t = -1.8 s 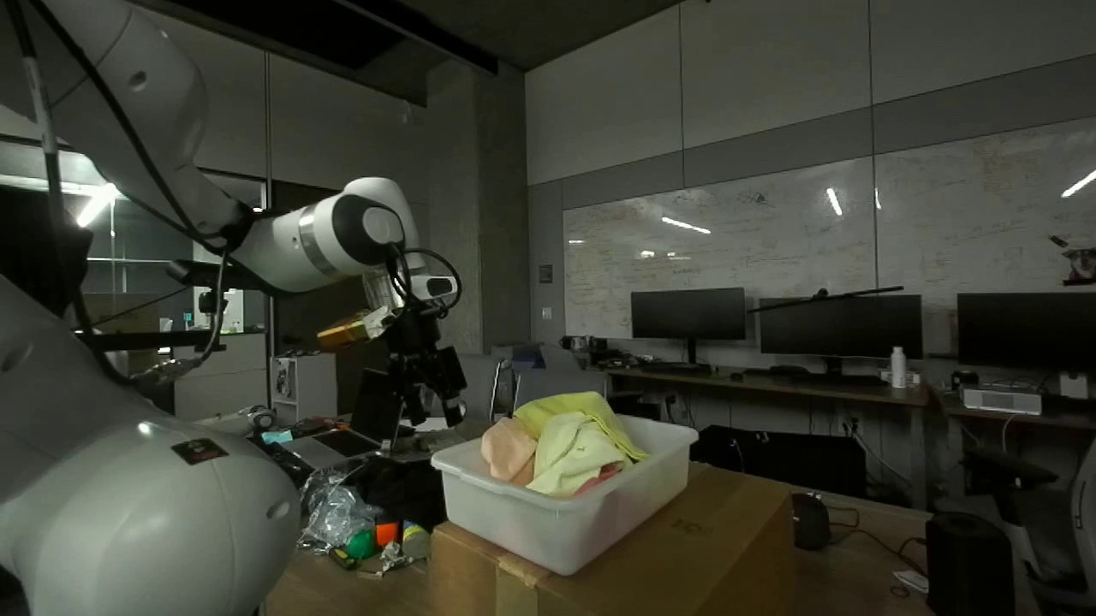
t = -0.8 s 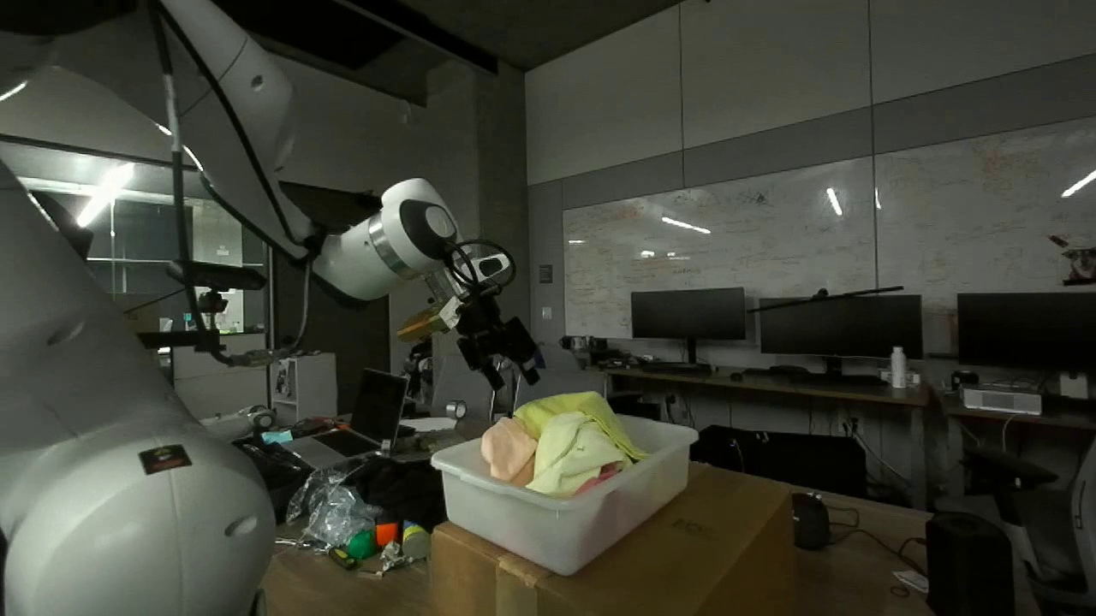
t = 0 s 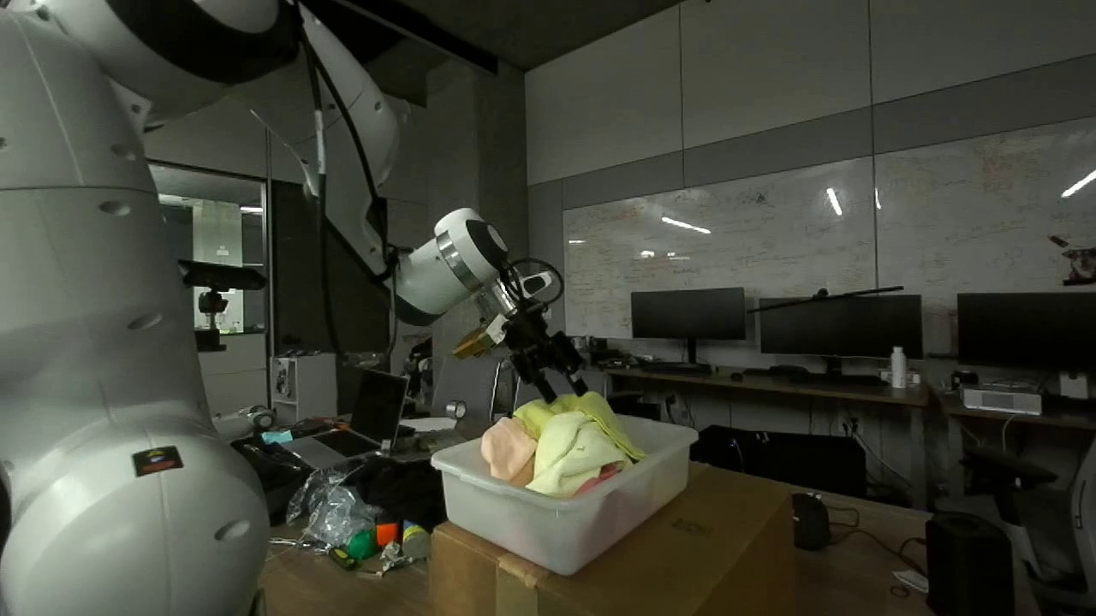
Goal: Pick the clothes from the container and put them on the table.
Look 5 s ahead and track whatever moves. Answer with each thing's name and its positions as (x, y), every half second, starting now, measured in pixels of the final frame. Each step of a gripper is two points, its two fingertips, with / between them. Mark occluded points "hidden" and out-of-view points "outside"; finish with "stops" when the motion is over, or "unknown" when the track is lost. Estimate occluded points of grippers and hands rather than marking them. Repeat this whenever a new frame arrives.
yellow-green garment: (577, 445) (578, 446) (579, 447) (581, 443) (586, 421) (567, 356) (515, 353) (433, 382) (393, 427) (388, 504) (387, 595)
gripper: (583, 392)/(554, 399) (606, 403)/(578, 407) (603, 411)/(592, 412) (598, 409)/(596, 409) (592, 351)/(590, 351) (565, 272)/(563, 272) (515, 255)/(514, 255) (437, 308)/(436, 308) (398, 336)/(396, 336) (418, 348)/(397, 351) (497, 342)/(467, 347)

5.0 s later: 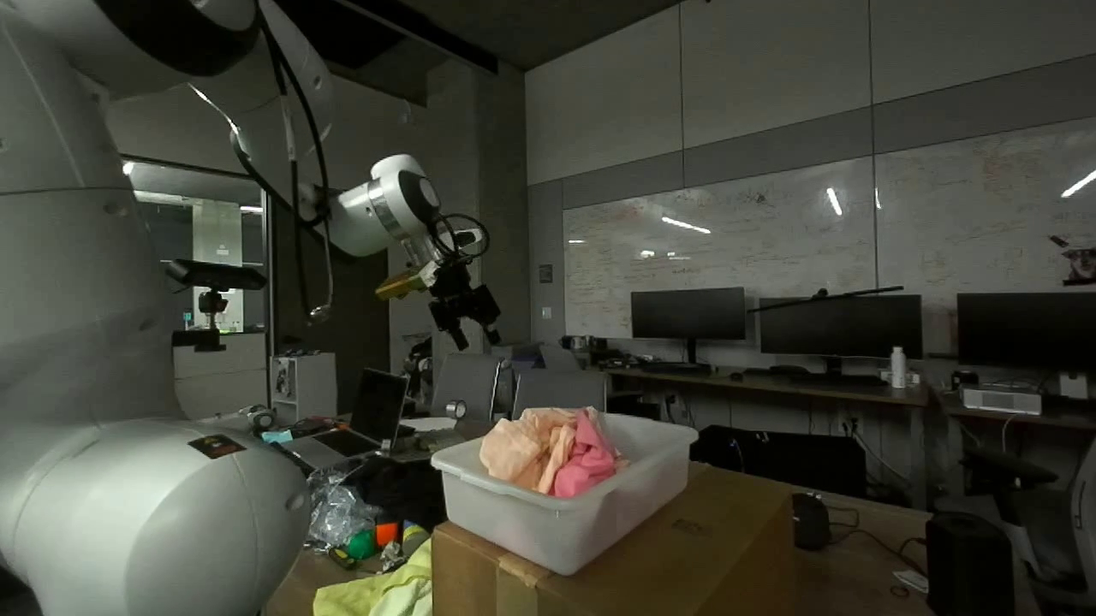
peach garment: (531, 453) (531, 453) (531, 453) (531, 453) (531, 455) (531, 457) (532, 457) (536, 441) (539, 423) (506, 401) (474, 391)
pink garment: (584, 464) (584, 464) (584, 464) (584, 464) (584, 465) (584, 467) (582, 467) (571, 438) (558, 404) (502, 374) (449, 358)
gripper: (497, 342)/(467, 347) (551, 382)/(526, 387) (587, 405)/(554, 413) (597, 397)/(556, 408) (596, 420)/(552, 429) (601, 440)/(556, 447) (589, 448)/(571, 450) (578, 416)/(573, 417) (542, 319)/(538, 319) (499, 242)/(496, 242) (445, 272)/(442, 272)

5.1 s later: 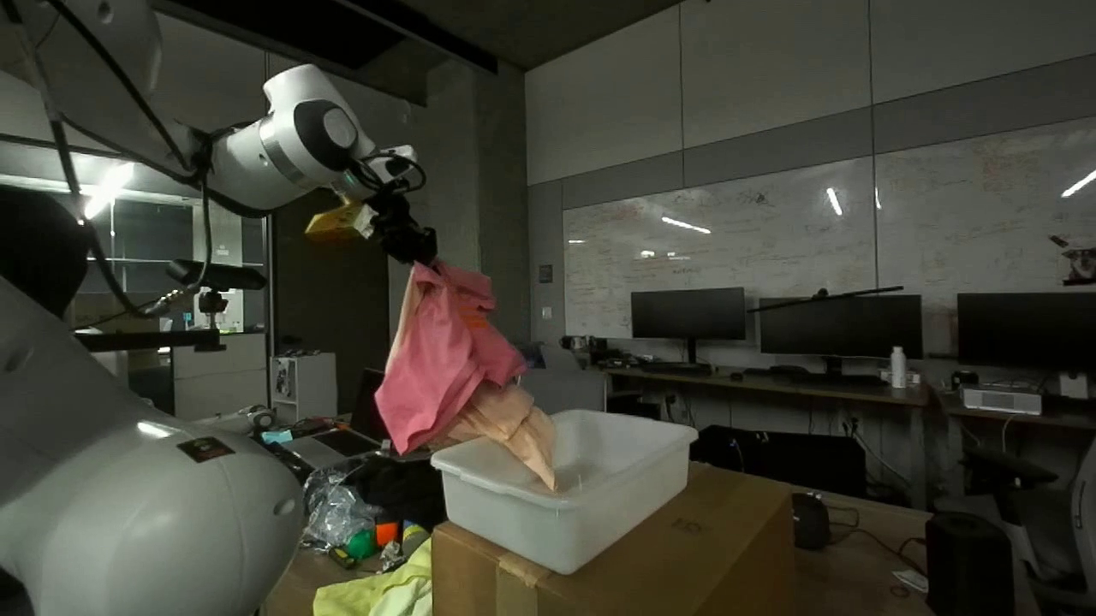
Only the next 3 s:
peach garment: (469, 390) (356, 396) (336, 492) (345, 560) (345, 581) (344, 597) (344, 597)
pink garment: (442, 356) (366, 387) (370, 486) (388, 552) (393, 570) (397, 585) (397, 585)
gripper: (435, 278)/(431, 278) (367, 311)/(362, 311) (356, 334)/(347, 334) (393, 333)/(359, 337) (460, 323)/(423, 334) (483, 321)/(452, 337) (473, 311)/(442, 321)

